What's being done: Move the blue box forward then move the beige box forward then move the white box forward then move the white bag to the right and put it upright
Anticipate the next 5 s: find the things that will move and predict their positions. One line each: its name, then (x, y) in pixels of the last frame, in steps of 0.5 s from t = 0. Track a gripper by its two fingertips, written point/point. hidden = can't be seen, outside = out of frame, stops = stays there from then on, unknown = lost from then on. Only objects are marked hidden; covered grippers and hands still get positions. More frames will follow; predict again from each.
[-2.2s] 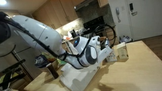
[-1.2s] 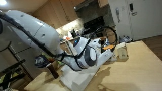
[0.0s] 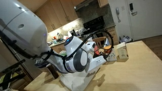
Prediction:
gripper: (105, 60)/(97, 65) (95, 60)/(86, 64) (98, 63)/(88, 64) (108, 66)/(97, 67) (111, 68)/(101, 70) (108, 67)/(97, 68) (105, 68)/(94, 68) (103, 68)/(93, 68) (101, 68)/(91, 67) (102, 67)/(92, 67) (99, 65)/(90, 65)

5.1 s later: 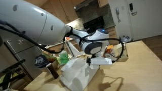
gripper: (99, 65)/(90, 65) (102, 67)/(92, 68) (102, 69)/(92, 69) (103, 69)/(93, 69) (102, 66)/(93, 66) (101, 66)/(92, 66) (100, 66)/(91, 66) (100, 65)/(91, 65) (102, 66)/(93, 66) (103, 66)/(94, 67) (104, 65)/(95, 66)

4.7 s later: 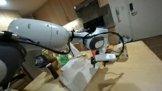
white canvas tote bag: (80, 74) (80, 74) (80, 74) (79, 74) (78, 74) (77, 74) (76, 74) (79, 73) (89, 71) (94, 73) (102, 76)
gripper: (104, 66)/(95, 67) (104, 65)/(94, 66) (102, 66)/(93, 67) (101, 68)/(92, 68) (99, 68)/(91, 69) (97, 69)/(93, 69) (95, 69)/(95, 69) (98, 66)/(98, 66) (109, 62)/(109, 62) (116, 69)/(116, 69) (127, 75)/(127, 75)

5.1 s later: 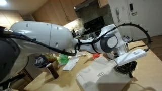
white canvas tote bag: (104, 77) (114, 82) (119, 83) (119, 82) (115, 80) (112, 78) stops
gripper: (131, 77)/(131, 77) outside (161, 89)/(160, 89) (160, 86)/(160, 86) (150, 80)/(149, 81) (149, 72)/(141, 77) (158, 62)/(144, 72) (144, 53)/(138, 58) (112, 51)/(112, 52) (98, 54)/(98, 54) (93, 58)/(93, 59)

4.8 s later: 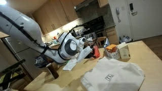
gripper: (95, 57)/(95, 57) (89, 61)/(89, 61) (90, 64)/(90, 64) (91, 68)/(89, 69) (93, 64)/(87, 69) (91, 63)/(84, 70) (90, 67)/(82, 73) (90, 69)/(82, 76) (90, 69)/(83, 75) (90, 68)/(83, 74) (91, 69)/(84, 74)

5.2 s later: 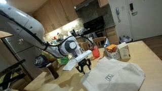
white canvas tote bag: (113, 77) (109, 75) (104, 72) (89, 63) (79, 59) (82, 60) (100, 66) (117, 71) (128, 75) (132, 78) (131, 78)
gripper: (90, 70)/(85, 75) (89, 71)/(88, 72) (85, 58)/(84, 58) (75, 46)/(75, 47) (67, 42)/(67, 42) (74, 33)/(73, 33) (87, 38)/(86, 38) (89, 45)/(88, 46) (94, 46)/(93, 47) (119, 37)/(110, 43) (111, 38)/(100, 45)

